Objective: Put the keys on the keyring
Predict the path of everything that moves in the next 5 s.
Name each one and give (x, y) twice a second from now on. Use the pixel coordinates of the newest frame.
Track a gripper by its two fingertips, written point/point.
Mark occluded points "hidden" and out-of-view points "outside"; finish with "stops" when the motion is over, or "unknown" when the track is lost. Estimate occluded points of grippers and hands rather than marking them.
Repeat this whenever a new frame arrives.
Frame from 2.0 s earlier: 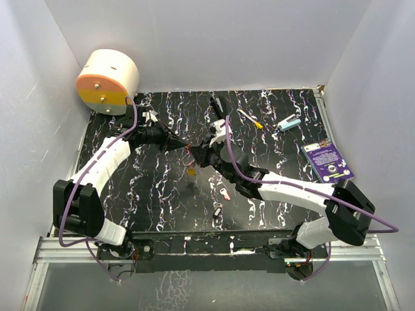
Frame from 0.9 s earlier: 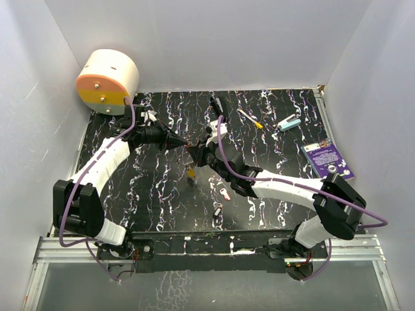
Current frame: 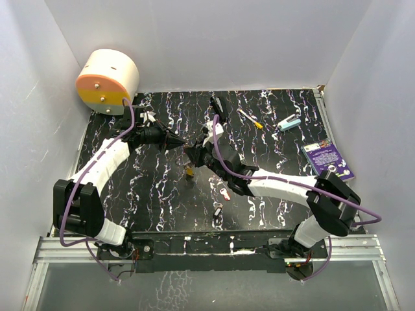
metal keyring: (182, 159) (180, 162) (180, 165) (192, 166) (219, 160) (236, 165) (241, 172) stops
red-tagged key: (186, 146) (186, 147) (186, 160) (197, 173) (226, 164) (245, 163) (255, 174) stops
yellow-tagged key: (189, 172) (187, 175) (186, 177) (196, 177) (221, 171) (227, 172) (233, 173) stops
yellow-tagged key: (189, 171) (186, 174) (185, 176) (196, 176) (221, 169) (225, 164) (228, 159) hidden hidden hidden hidden
robot's left gripper: (187, 142)/(188, 141) (187, 142)/(187, 141) (189, 142)/(189, 141) (186, 142)/(189, 133) (187, 126)/(200, 123) (201, 145)/(215, 154) (219, 176)/(227, 188) (218, 181)/(224, 191) (220, 184)/(224, 191) (222, 187)/(223, 189) (222, 189)/(222, 190)
robot's right gripper: (185, 148)/(186, 148) (182, 150)/(183, 149) (179, 154)/(180, 154) (190, 159)/(191, 159) (225, 145)/(226, 145) (243, 156)/(245, 156) (260, 157)/(267, 160) (264, 156)/(269, 158) (264, 156)/(269, 158) (264, 156)/(269, 157) (256, 162)/(260, 163)

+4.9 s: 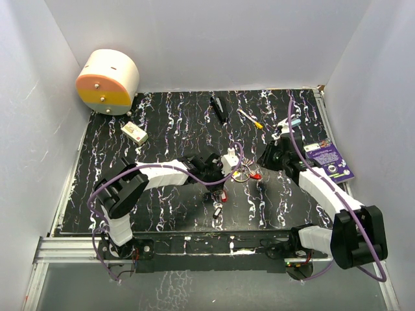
metal keyring: (241, 172) (241, 172) (241, 172) (241, 172) (241, 172) (241, 172) (241, 172) (241, 172) (240, 174) (214, 158) (207, 159)
red-tagged key: (255, 175) (255, 175) (255, 175) (255, 175) (255, 175) (255, 175) (255, 175) (255, 175) (254, 176) (223, 160) (206, 158)
red-tagged key: (223, 195) hidden (206, 157) (203, 155) (198, 154) (196, 153) (195, 152) (194, 152) (192, 152) (184, 142) (180, 138)
yellow-tagged key: (233, 173) (232, 173) (232, 173) (232, 173) (232, 173) (232, 173) (232, 173) (232, 173) (233, 175) (209, 168) (193, 162)
yellow-tagged key: hidden (228, 159) (228, 159) (228, 159) hidden hidden hidden hidden hidden (210, 156) (197, 154)
robot's left gripper: (222, 189)/(223, 190) (211, 162)/(212, 163) (204, 155)/(205, 155) (202, 152)/(202, 152) (195, 150)/(196, 150) (193, 149)/(194, 149) (193, 149)/(193, 149) (191, 148)/(192, 149) (190, 148)/(191, 148) (175, 134)/(176, 134) (176, 135)/(176, 135)
robot's right gripper: (258, 161)/(262, 162) (252, 156)/(256, 157) (251, 160)/(255, 161) (247, 158)/(251, 159) (222, 159)/(227, 158) (222, 162)/(227, 160) (220, 166)/(225, 163) (221, 167)/(226, 164) (225, 165)/(226, 165) (191, 137)/(192, 136) (210, 167)/(211, 167)

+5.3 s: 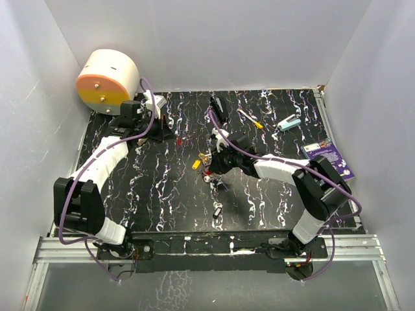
metal keyring: (211, 168) (212, 170) (210, 174) (200, 180) (206, 182) (206, 182) (206, 182) (204, 185) (202, 188) (200, 190) (200, 190)
red-tagged key: (207, 176) (209, 177) (207, 180) (194, 191) (195, 192) (195, 192) (195, 192) (195, 196) (196, 200) (196, 205) (196, 205)
red-tagged key: (178, 139) (178, 140) (177, 141) (174, 142) (174, 142) (174, 142) (174, 142) (173, 142) (171, 141) stops
yellow-tagged key: (196, 165) (196, 165) (196, 165) hidden (192, 167) (192, 167) (192, 167) (189, 172) (186, 178) (183, 184) (183, 184)
yellow-tagged key: (203, 156) (203, 157) (203, 158) hidden (202, 165) (202, 165) (202, 165) (198, 168) (192, 172) (187, 176) (187, 176)
robot's left gripper: (176, 136)/(176, 137) (175, 137)/(176, 137) (174, 138)/(175, 138) (172, 138)/(173, 139) (171, 138)/(172, 139) (171, 139)/(172, 140) (171, 139)/(172, 139) (170, 138)/(171, 138) (167, 138)/(168, 138) stops
robot's right gripper: (209, 169)/(210, 167) (212, 169)/(218, 166) (202, 170)/(206, 168) (190, 180)/(195, 177) (207, 177)/(214, 173) (215, 169)/(220, 168) (213, 175)/(218, 174) (214, 166)/(219, 165) (194, 178)/(198, 173) (198, 178)/(201, 173) (199, 176)/(205, 173)

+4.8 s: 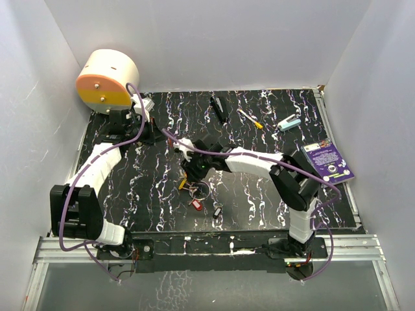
robot's right gripper: (188, 180)/(191, 175) (204, 172)/(211, 170) (197, 171)/(205, 169) (196, 175)/(203, 173) (200, 172)/(206, 171) (197, 170)/(203, 168) (201, 168)/(207, 167) (196, 169)/(202, 168) (196, 177)/(203, 176) (199, 180)/(205, 179) (197, 182)/(198, 182)

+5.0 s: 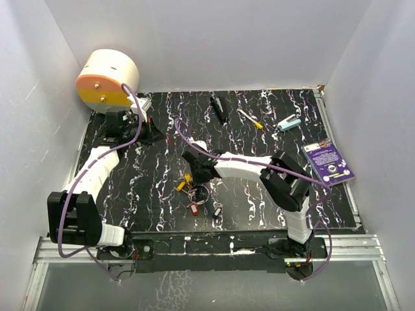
metal keyring: (199, 194) (195, 181) (190, 163) (186, 161) (179, 162) (176, 162) (177, 162) (182, 162) (202, 169) (206, 176) (206, 176)
red-tagged key: (194, 209) (193, 189) (192, 166) (193, 170) (185, 172) (183, 171) (182, 173) (189, 172) (208, 179) (207, 186) (209, 186)
red-tagged key: (167, 139) (172, 141) (176, 144) (174, 150) (178, 152) (178, 151) (176, 159) (172, 189) (174, 200) stops
yellow-tagged key: (181, 186) (186, 181) (193, 176) (191, 177) (184, 180) (180, 177) (179, 178) (186, 178) (206, 184) (204, 193) (204, 193)
yellow-tagged key: (187, 178) (190, 176) (194, 174) (191, 175) (184, 178) (180, 176) (179, 177) (186, 177) (206, 182) (204, 190) (203, 190)
robot's left gripper: (166, 136)/(166, 136) (170, 130)/(171, 130) (175, 141)/(176, 141) (173, 144)/(173, 144) (176, 146)/(176, 147) (176, 146)/(176, 147) (176, 146)/(177, 146) (177, 148)/(177, 149) (171, 168)/(174, 182) (176, 192)/(175, 206) (184, 188)/(186, 200)
robot's right gripper: (197, 182)/(198, 182) (204, 177)/(206, 177) (189, 152)/(190, 152) (186, 149)/(187, 149) (180, 149)/(181, 149) (178, 150)/(179, 150) (178, 151)/(179, 151) (181, 148)/(182, 147) (202, 156)/(203, 156) (206, 165)/(207, 165) (206, 164)/(207, 164)

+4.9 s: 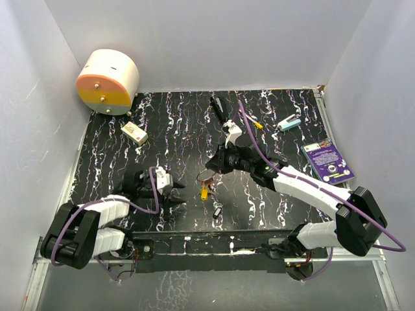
metal keyring: (206, 176) (207, 178) (206, 179) (206, 179) (208, 178) (210, 176) (211, 174) (216, 171) (215, 171) (217, 169) (216, 167)
red-tagged key: (208, 186) (211, 185) (208, 184) (208, 184) (208, 184) (208, 183) (209, 182) (210, 182) (209, 182) (212, 180) (215, 177)
red-tagged key: (174, 201) (174, 201) (174, 201) (174, 201) (174, 201) (174, 200) (174, 198) (178, 183) (178, 178) stops
yellow-tagged key: (204, 193) (204, 194) (206, 196) (206, 197) (206, 197) (206, 196) (206, 194) (208, 193) (208, 192) (207, 192) (211, 187)
robot's left gripper: (185, 188)/(186, 201) (179, 175)/(185, 185) (181, 156)/(185, 167) (173, 189)/(171, 199) (176, 193)/(174, 204) (176, 197)/(175, 202) (179, 195)/(179, 196) (180, 178)/(181, 178) (178, 167)/(185, 177) (176, 172)/(187, 178) (173, 169)/(184, 178)
robot's right gripper: (206, 164)/(207, 164) (207, 167)/(208, 166) (206, 168)/(208, 168) (206, 168)/(207, 168) (208, 166)/(209, 166) (210, 164)/(211, 164) (213, 162)/(214, 162) (217, 161)/(218, 161) (217, 162)/(218, 162) (218, 159)/(219, 159) (216, 157)/(217, 157)

